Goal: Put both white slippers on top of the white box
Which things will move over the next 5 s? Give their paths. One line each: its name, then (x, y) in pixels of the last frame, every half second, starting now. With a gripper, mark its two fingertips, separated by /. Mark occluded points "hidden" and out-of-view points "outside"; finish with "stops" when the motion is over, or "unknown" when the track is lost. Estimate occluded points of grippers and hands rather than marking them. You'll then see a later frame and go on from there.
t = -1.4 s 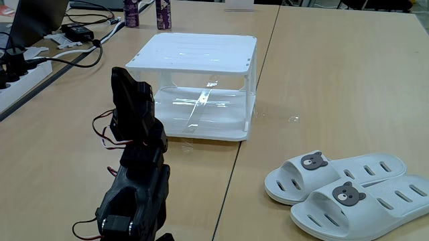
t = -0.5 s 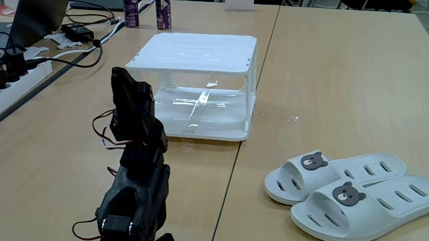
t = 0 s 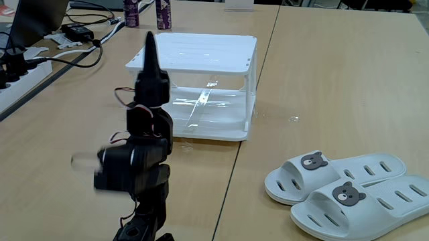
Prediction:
white slipper with bear: (334, 176) (334, 176) (334, 176) (337, 175) (342, 172) (346, 170) (348, 168) (353, 93) (295, 25) (184, 12) (139, 18)
gripper: (153, 32)/(153, 32) (190, 120)/(190, 120) (273, 168)/(273, 168) (291, 155)/(288, 165) (318, 153)/(316, 164) (335, 143)/(331, 155) (335, 143)/(335, 144) (345, 73)/(345, 74) outside outside (138, 3)/(138, 4)

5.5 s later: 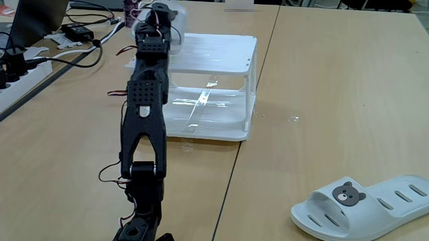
white slipper with bear: (160, 25) (163, 39) (164, 45) stops
white slipper with bear: (364, 208) (364, 208) (364, 208) (364, 208) (364, 208) (364, 208) (364, 208) (364, 208) (367, 207) (371, 205) (376, 203)
gripper: (161, 5)/(161, 6) (166, 14)/(164, 26) (166, 20)/(163, 37) (163, 24)/(159, 42) outside (167, 30)/(167, 30) (222, 114)/(222, 114) (293, 191)/(293, 191) (322, 191)/(320, 199) (351, 185)/(349, 198) (376, 175)/(373, 187)

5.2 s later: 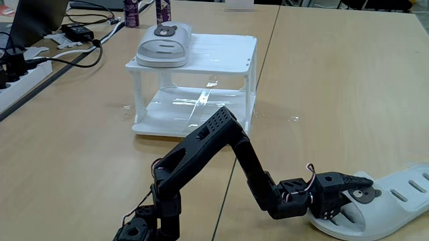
white slipper with bear: (377, 203) (355, 139) (332, 76) (307, 26) (272, 26) (238, 27) (216, 33) (214, 46) stops
gripper: (374, 183)/(373, 185) (382, 154)/(382, 154) (364, 33)/(364, 34) outside outside outside (218, 8)/(218, 8) (218, 23)/(216, 34) (214, 29)/(210, 45) outside outside

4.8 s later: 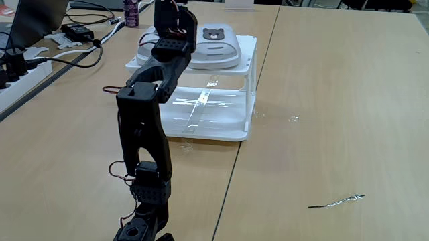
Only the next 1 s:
gripper: outside outside (117, 74)/(117, 74)

